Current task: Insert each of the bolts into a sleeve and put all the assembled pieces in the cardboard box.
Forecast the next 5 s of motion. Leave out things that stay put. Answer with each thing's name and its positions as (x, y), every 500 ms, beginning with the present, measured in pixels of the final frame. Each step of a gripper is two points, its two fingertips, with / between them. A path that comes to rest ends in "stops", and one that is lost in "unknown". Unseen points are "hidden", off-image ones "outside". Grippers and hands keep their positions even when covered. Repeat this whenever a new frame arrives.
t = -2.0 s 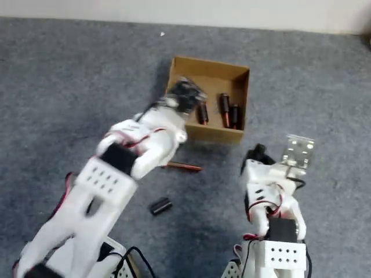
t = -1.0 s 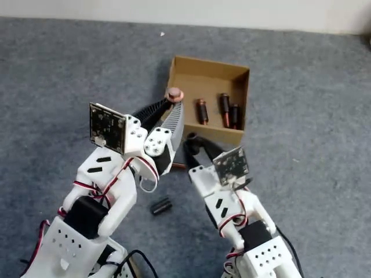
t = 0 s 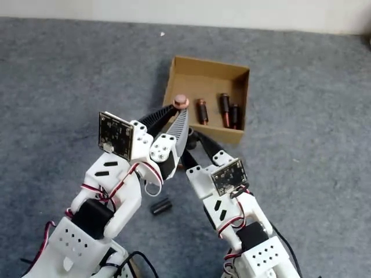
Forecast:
copper bolt: (183, 115) (183, 115) (185, 119) (198, 128) (215, 131) (215, 119) (214, 106) (215, 98) (212, 107) (211, 113) (212, 113)
black sleeve: (190, 138) (190, 138) (189, 138) (200, 134) (215, 128) (215, 116) (215, 104) (215, 96) (211, 104) (210, 110) (211, 110)
left gripper: (177, 107)/(186, 109) (177, 107)/(186, 109) (179, 110)/(189, 113) (186, 120)/(198, 126) (183, 131)/(201, 142) (151, 136)/(163, 143) (119, 142)/(126, 144) (100, 145)/(103, 145) (96, 143)/(100, 143) (83, 143)/(87, 144) (74, 145)/(78, 145)
right gripper: (183, 139)/(196, 133) (182, 139)/(195, 132) (183, 139)/(194, 131) (193, 136)/(206, 128) (207, 129)/(224, 124) (207, 117)/(223, 113) (207, 105)/(222, 102) (209, 99)/(222, 96) (210, 102)/(226, 100) (199, 122)/(215, 117) (184, 149)/(197, 140)

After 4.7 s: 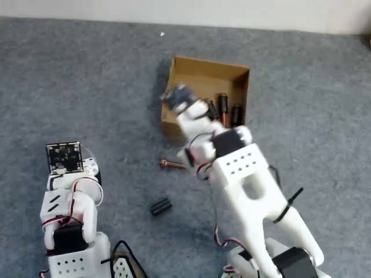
black sleeve: (161, 206) hidden hidden hidden hidden hidden hidden hidden (225, 163) (241, 159) (247, 156)
left gripper: (77, 145)/(81, 145) (73, 145)/(77, 145) (69, 146)/(73, 145) (65, 146)/(69, 145) (65, 146)/(69, 145) (66, 145)/(70, 145) (66, 145)/(70, 145) (68, 145)/(72, 144) (91, 141)/(99, 143) (124, 146)/(136, 150) (153, 154)/(170, 155)
right gripper: (191, 134)/(206, 127) (179, 159)/(191, 149) (167, 183)/(177, 171) (154, 207)/(162, 193) (157, 209)/(164, 196) (159, 209)/(165, 197) (162, 202)/(168, 191) (173, 187)/(181, 177) (211, 167)/(224, 163) (234, 159)/(248, 158) (239, 156)/(254, 156)

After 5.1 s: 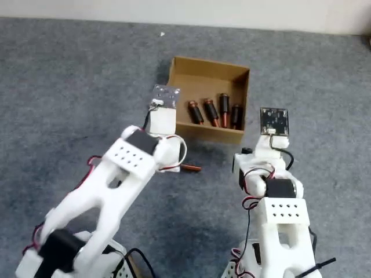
copper bolt: (180, 166) (180, 166) (180, 166) (174, 169) (169, 166) (162, 153) (159, 140) (169, 141) (185, 150) (185, 150) (182, 147)
black sleeve: (247, 155) (247, 155) (247, 155) (247, 155) (244, 156) (228, 161) (203, 168) (192, 171) (192, 171) (191, 171) (188, 172)
left gripper: (159, 155)/(176, 156) (158, 161)/(177, 157) (158, 166)/(177, 157) (162, 164)/(172, 159) (160, 158)/(167, 154) (152, 144)/(160, 140) (148, 130)/(158, 126) (159, 130)/(169, 127) (177, 139)/(188, 138) (177, 138)/(188, 137) (174, 135)/(185, 134)
right gripper: (239, 156)/(254, 156) (239, 156)/(254, 156) (239, 156)/(254, 156) (239, 156)/(254, 156) (236, 157)/(251, 157) (220, 163)/(235, 160) (196, 171)/(209, 165) (185, 175)/(198, 166) (185, 175)/(198, 166) (184, 174)/(196, 164) (181, 175)/(193, 164)

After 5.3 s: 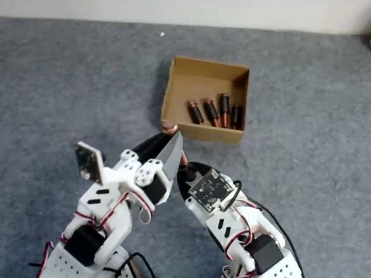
copper bolt: (212, 113) (212, 113) (212, 113) (212, 113) (212, 113) (212, 113) (212, 113) (211, 113) (206, 114) (202, 114) (201, 115)
black sleeve: (211, 110) (211, 110) (211, 110) (211, 110) (211, 110) (211, 110) (211, 110) (210, 110) (206, 111) (201, 112) (199, 113)
copper bolt: (177, 145) (177, 151) (189, 162) (203, 166) (217, 162) (223, 156) (228, 137) (225, 99) (219, 104) (213, 109) (210, 111)
black sleeve: (187, 172) (187, 172) (192, 169) (202, 164) (216, 159) (223, 153) (227, 134) (224, 97) (219, 105) (214, 114) (212, 117)
copper bolt in black sleeve: (197, 114) (197, 114) (197, 114) (197, 114) (197, 114) (197, 114) (197, 114) (196, 114) (192, 115) (189, 115) (188, 116)
left gripper: (168, 133)/(179, 131) (168, 140)/(179, 138) (174, 156)/(192, 158) (166, 160)/(182, 163) (139, 152)/(143, 152) (119, 156)/(122, 157) (115, 163)/(118, 164) stops
right gripper: (179, 174)/(191, 164) (179, 174)/(191, 164) (184, 170)/(197, 160) (194, 164)/(208, 155) (207, 158)/(222, 151) (214, 151)/(229, 146) (218, 132)/(234, 128) (217, 96)/(232, 93) (220, 103)/(231, 101) (223, 111)/(229, 110) (232, 123)/(236, 123)

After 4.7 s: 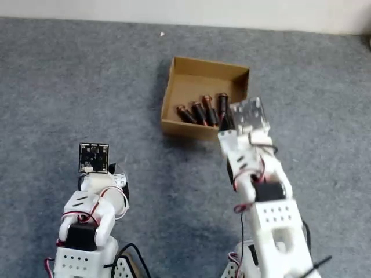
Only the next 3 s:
left gripper: (115, 163)/(118, 164) (115, 163)/(118, 164) (114, 167)/(117, 168) (110, 189)/(114, 190) (110, 201)/(114, 202) stops
right gripper: (224, 114)/(228, 113) (237, 128)/(241, 128) (245, 144)/(250, 143) (239, 184)/(244, 183) (239, 196)/(243, 195) stops

